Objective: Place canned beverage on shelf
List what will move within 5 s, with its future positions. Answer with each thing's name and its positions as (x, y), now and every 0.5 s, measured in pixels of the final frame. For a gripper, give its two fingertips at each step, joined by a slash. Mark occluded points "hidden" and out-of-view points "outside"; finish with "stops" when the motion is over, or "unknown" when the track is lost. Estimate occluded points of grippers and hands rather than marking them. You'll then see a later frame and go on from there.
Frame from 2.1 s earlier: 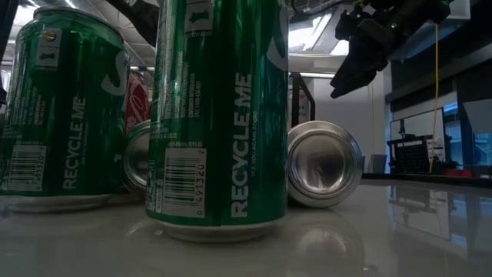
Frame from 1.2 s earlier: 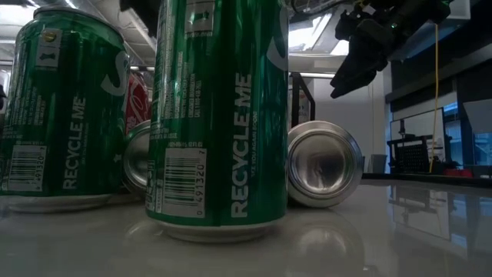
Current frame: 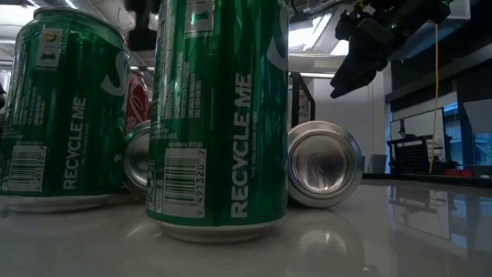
left gripper: (173, 50)/(138, 50) (118, 45)/(78, 40) (85, 37)/(37, 35) (106, 16)/(32, 44) (113, 8)/(32, 46) (106, 8)/(32, 45) (94, 11)/(32, 44) (82, 14)/(32, 43) (75, 28)/(25, 48) (72, 49)/(12, 57) (69, 69)/(0, 65)

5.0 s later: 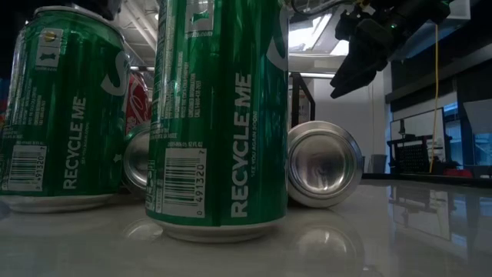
blue beverage can: (15, 119) (17, 109) (39, 53) (129, 7) hidden hidden hidden hidden hidden hidden hidden
left gripper: (69, 69)/(0, 65) (62, 97)/(0, 98) (65, 38)/(0, 31) outside outside outside outside outside outside outside outside

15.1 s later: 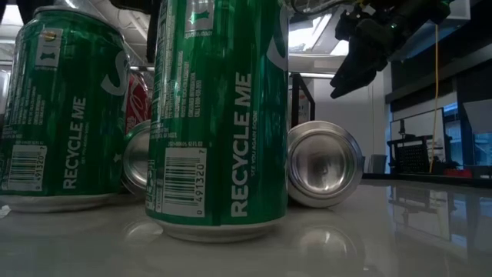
green Sprite can: (65, 110) (65, 110) (69, 111) (72, 112) (75, 113) (100, 111) (125, 110) (139, 111) stops
red Coca-Cola can: (318, 164) (318, 164) (320, 164) (322, 164) (324, 165) (341, 165) (383, 166) (435, 167) (472, 169) (484, 169) (480, 169)
silver beverage can: hidden hidden hidden hidden hidden (274, 168) (310, 169) (361, 171) (395, 172) (404, 172) (396, 172)
can with silver base: (161, 160) (161, 160) (164, 160) (167, 160) (169, 160) hidden hidden (278, 163) (307, 164) (321, 164) (314, 164)
left gripper: (151, 63)/(33, 42) (141, 72)/(23, 58) (130, 73)/(37, 59) (119, 74)/(51, 60) (108, 75)/(65, 62) (92, 61)/(123, 56) (92, 58)/(158, 56) (99, 60)/(170, 58) (102, 61)/(171, 58) (101, 60)/(175, 57) outside
right gripper: (333, 98)/(331, 85) (333, 98)/(331, 85) (333, 98)/(331, 85) (333, 98)/(331, 85) (333, 98)/(331, 85) (332, 97)/(332, 85) (333, 98)/(333, 84) (356, 105)/(357, 90) (406, 115)/(419, 109) (437, 121)/(476, 132) (444, 132)/(482, 137)

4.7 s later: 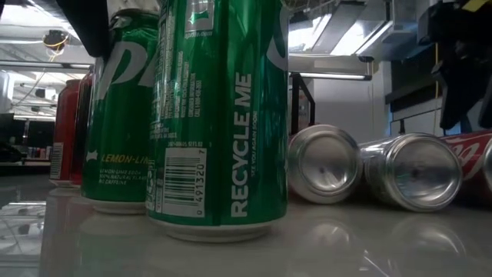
red Coca-Cola can: (486, 169) (476, 169) (454, 168) (421, 167) (392, 166) (383, 166) (374, 166) (366, 165) (362, 165) (347, 165) (330, 164)
silver beverage can: (404, 172) (391, 172) (369, 171) (341, 170) (313, 169) (307, 169) (300, 169) (294, 168) (289, 168) hidden hidden
can with silver base: (322, 164) (309, 164) (288, 164) (268, 163) hidden hidden hidden hidden hidden hidden hidden
left gripper: (97, 57)/(177, 54) outside outside outside outside outside outside (125, 63)/(158, 58) outside outside outside
right gripper: (444, 129)/(483, 136) (444, 134)/(481, 137) (444, 135)/(481, 137) (444, 135)/(481, 137) (443, 135)/(480, 137) (443, 135)/(479, 137) (442, 135)/(479, 136) (441, 135)/(478, 136) (441, 135)/(477, 136) (438, 134)/(475, 135) (436, 132)/(473, 134)

